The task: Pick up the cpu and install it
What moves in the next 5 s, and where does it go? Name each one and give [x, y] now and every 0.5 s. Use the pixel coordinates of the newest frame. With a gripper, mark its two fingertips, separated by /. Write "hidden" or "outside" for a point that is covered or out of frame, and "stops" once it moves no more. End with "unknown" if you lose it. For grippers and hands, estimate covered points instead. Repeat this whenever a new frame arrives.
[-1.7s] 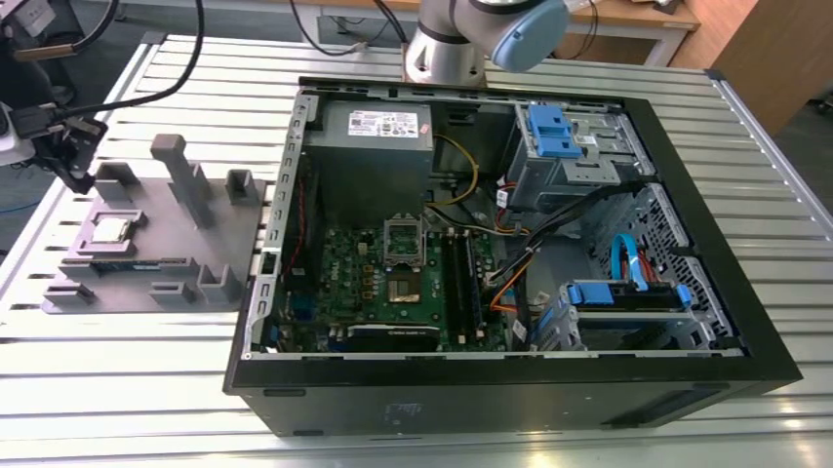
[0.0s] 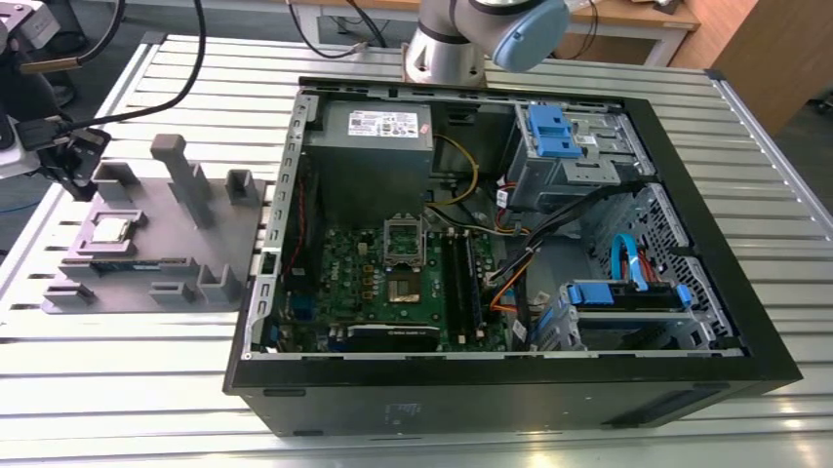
gripper: [105, 217]/[105, 217] [106, 217]/[105, 217] [108, 220]/[108, 220] [112, 225]/[112, 225] [116, 229]/[115, 229] [118, 232]/[117, 232] [119, 234]/[119, 234] [121, 237]/[120, 237] stops

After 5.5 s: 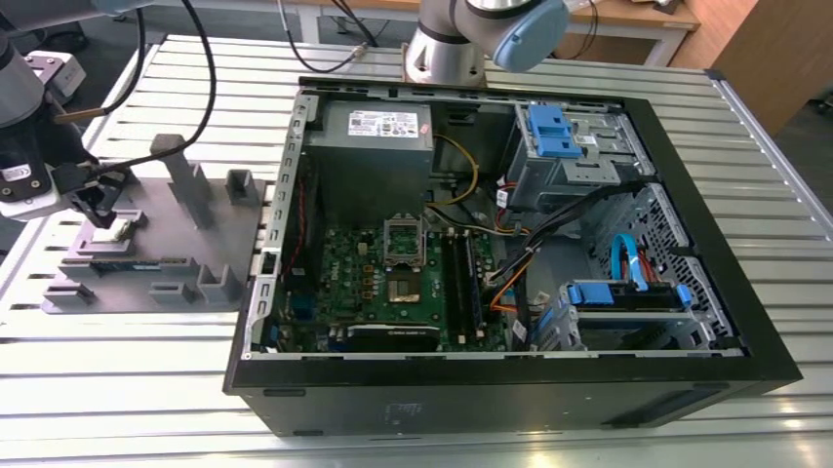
gripper: [124, 243]/[123, 243] [124, 243]/[123, 243] [129, 243]/[118, 243] [137, 243]/[109, 242] [143, 242]/[101, 240] [144, 243]/[101, 241] [147, 245]/[103, 244] [148, 247]/[105, 247] stops

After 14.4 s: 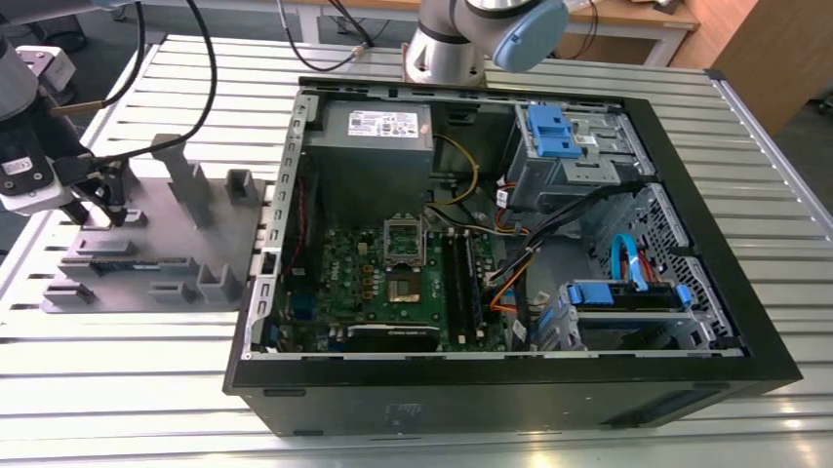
silver square CPU: [99, 218] [99, 218] [99, 217] [97, 215] [96, 214] [95, 212] [94, 210] [92, 208] [90, 206] stops
gripper: [135, 239]/[104, 240] [134, 238]/[103, 239] [134, 238]/[103, 238] [133, 237]/[102, 238] [132, 236]/[101, 236] [131, 234]/[99, 234] [129, 232]/[98, 233] [128, 230]/[96, 231] [126, 228]/[94, 229] stops

